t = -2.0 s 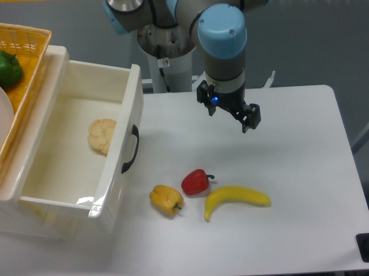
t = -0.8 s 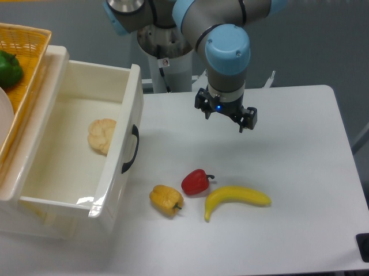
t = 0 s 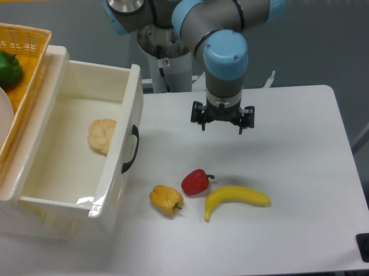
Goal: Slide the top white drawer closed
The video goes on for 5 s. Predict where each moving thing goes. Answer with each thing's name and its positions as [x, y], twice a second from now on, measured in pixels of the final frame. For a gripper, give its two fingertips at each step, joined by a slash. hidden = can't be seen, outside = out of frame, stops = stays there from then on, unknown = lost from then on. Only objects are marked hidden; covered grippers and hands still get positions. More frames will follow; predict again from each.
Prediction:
top white drawer: [82, 143] [82, 143] [82, 143] [82, 143] [82, 143] [82, 143] [81, 143] [74, 142] [65, 140] [54, 138] [43, 136]
round bread roll: [104, 136] [104, 136] [104, 136] [104, 136] [104, 136] [104, 136] [102, 136] [96, 136] [88, 134] [78, 132] [67, 130]
gripper: [240, 130]/[207, 127] [218, 151]/[186, 149] [205, 164]/[172, 161] [194, 167]/[162, 163] [187, 170]/[155, 164] [185, 170]/[154, 164] [179, 171]/[148, 164] [172, 172]/[140, 164] [163, 172]/[131, 163] [152, 171]/[121, 161] [141, 170]/[110, 158]

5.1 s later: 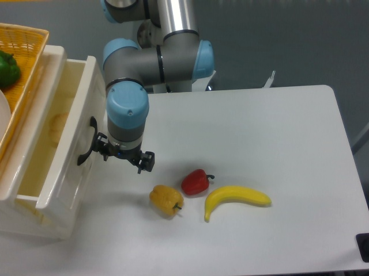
top white drawer: [41, 136] [33, 134] [28, 133] [25, 133] [23, 133] stops
gripper: [139, 170]/[108, 158] [131, 169]/[100, 156] [125, 169]/[95, 155] [123, 168]/[92, 155] [121, 168]/[91, 155] [119, 168]/[89, 154] [119, 168]/[89, 154] [124, 169]/[93, 155] [150, 169]/[119, 157] [183, 161]/[153, 147] [226, 152]/[201, 130]

